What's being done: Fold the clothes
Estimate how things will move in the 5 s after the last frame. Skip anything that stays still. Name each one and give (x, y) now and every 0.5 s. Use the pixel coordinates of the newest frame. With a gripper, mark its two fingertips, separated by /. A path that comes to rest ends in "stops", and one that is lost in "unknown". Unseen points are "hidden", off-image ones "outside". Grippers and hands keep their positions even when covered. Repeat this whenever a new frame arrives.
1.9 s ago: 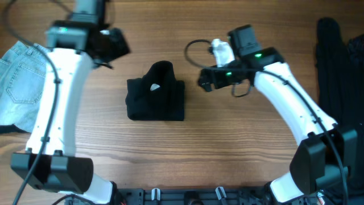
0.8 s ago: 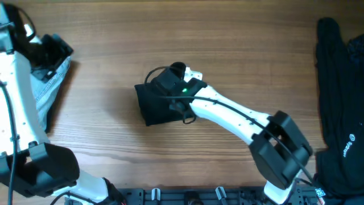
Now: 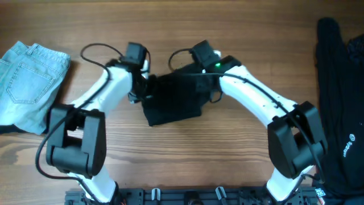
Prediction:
black folded garment: (175, 97) (175, 100) (175, 100) (160, 88) (95, 46) (15, 73) (16, 81) stops
robot's left gripper: (144, 97)/(162, 93) (136, 106)/(159, 100) (152, 83)/(174, 86) (171, 100)/(172, 100) (88, 42)/(89, 42) outside/(8, 61) outside (30, 83)/(37, 61) (24, 81)/(21, 62) (16, 32)/(25, 18) (121, 78)/(147, 71)
robot's right gripper: (208, 84)/(209, 84) (218, 97)/(231, 96) (229, 86)/(245, 87) (229, 87)/(245, 87) (229, 87)/(245, 88) (229, 87)/(245, 88) (228, 87)/(245, 87) (230, 90)/(246, 91) (230, 90)/(247, 91) (223, 85)/(243, 87) (243, 79)/(267, 89)

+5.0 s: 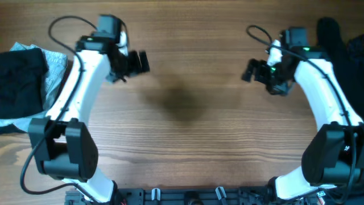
robot's left gripper: (121, 78)/(147, 71) (109, 103)/(138, 96) (93, 109)/(125, 105) (92, 111)/(124, 108) (92, 112)/(124, 108) (92, 112)/(124, 108) (92, 112)/(124, 108) (92, 112)/(124, 109) (89, 117)/(118, 111) (92, 111)/(119, 107) (92, 111)/(119, 107)
robot's right gripper: (243, 79)/(267, 89) (252, 91)/(277, 101) (269, 96)/(299, 103) (268, 95)/(297, 103) (271, 104)/(302, 107) (260, 104)/(291, 102) (257, 106)/(289, 103) stops

